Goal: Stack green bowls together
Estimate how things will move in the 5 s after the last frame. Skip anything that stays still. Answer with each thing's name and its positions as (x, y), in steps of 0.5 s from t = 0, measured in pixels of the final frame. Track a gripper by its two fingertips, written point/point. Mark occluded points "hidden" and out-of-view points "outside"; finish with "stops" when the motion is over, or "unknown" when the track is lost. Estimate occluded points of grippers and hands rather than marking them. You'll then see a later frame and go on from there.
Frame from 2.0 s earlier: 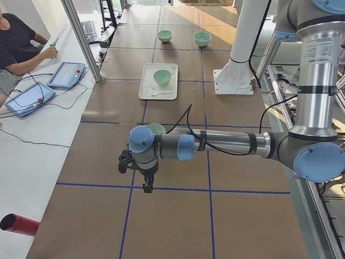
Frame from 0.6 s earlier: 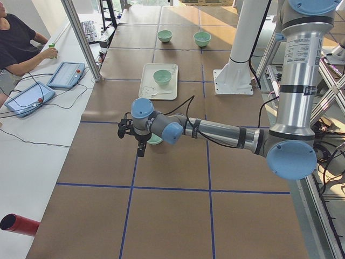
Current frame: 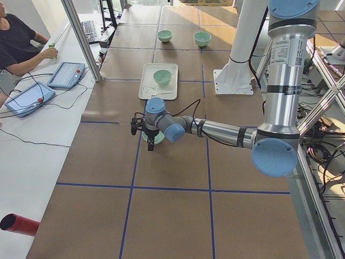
green bowl: (154, 133) (154, 133) (153, 130) (150, 121) (147, 111) (144, 96) (142, 78) (146, 75) (149, 72) (154, 69) (159, 67)
robot's left gripper: (149, 150)/(150, 136) (155, 150)/(155, 137) (157, 149)/(156, 140) (158, 143)/(158, 142) (152, 127)/(152, 126) (146, 102)/(146, 101) (148, 86)/(148, 86) (151, 82)/(150, 81) (155, 79)/(155, 79) (160, 75)/(160, 74) (165, 74)/(164, 73)
robot's right gripper: (169, 1)/outside (169, 1)/outside (169, 1)/outside (168, 0)/outside (168, 5)/(167, 1) (166, 15)/(167, 11) (165, 26)/(166, 22) (166, 32)/(166, 28) (165, 34)/(166, 32) (165, 33)/(165, 33) (162, 29)/(162, 29)

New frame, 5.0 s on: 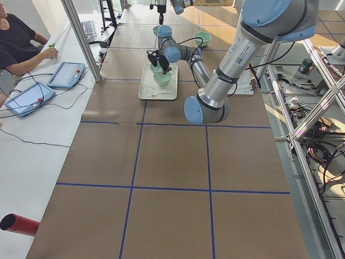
green bowl: (159, 67) (161, 72) (162, 74) stops
green bowl: (160, 31) (159, 30) (156, 30) (152, 30) (153, 39) (155, 48) (161, 60) (162, 64) (162, 68) (162, 72) (162, 72)
robot's left gripper: (165, 74)/(164, 73) (166, 77)/(165, 76) (167, 78)/(164, 74) (163, 81)/(158, 71) (150, 85)/(147, 75) (140, 94)/(140, 83) (132, 108)/(134, 96) (130, 112)/(133, 100) (130, 113)/(133, 101) (130, 113)/(132, 101) (129, 118)/(133, 106)
robot's right gripper: (162, 29)/(162, 29) (160, 28)/(160, 28) (158, 27)/(158, 27) (153, 28)/(153, 28) (152, 36)/(152, 36) (156, 46)/(156, 46) (161, 58)/(161, 57) (161, 62)/(161, 62) (161, 63)/(161, 62) (160, 62)/(161, 57) (160, 44)/(159, 38)

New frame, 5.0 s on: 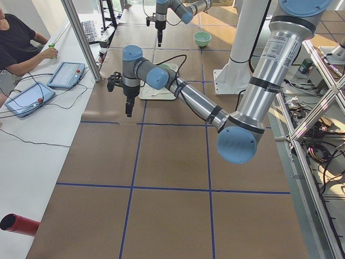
robot's left gripper: (129, 118)/(133, 106) (128, 139)/(135, 125) (132, 165)/(140, 149) (136, 177)/(144, 160) (147, 188)/(153, 169) (152, 192)/(156, 173) (155, 191)/(158, 171) (151, 191)/(154, 171) stops
robot's right gripper: (160, 44)/(159, 38) (160, 26)/(158, 21) (167, 13)/(164, 8) (173, 7)/(171, 3) (171, 5)/(170, 2) stops

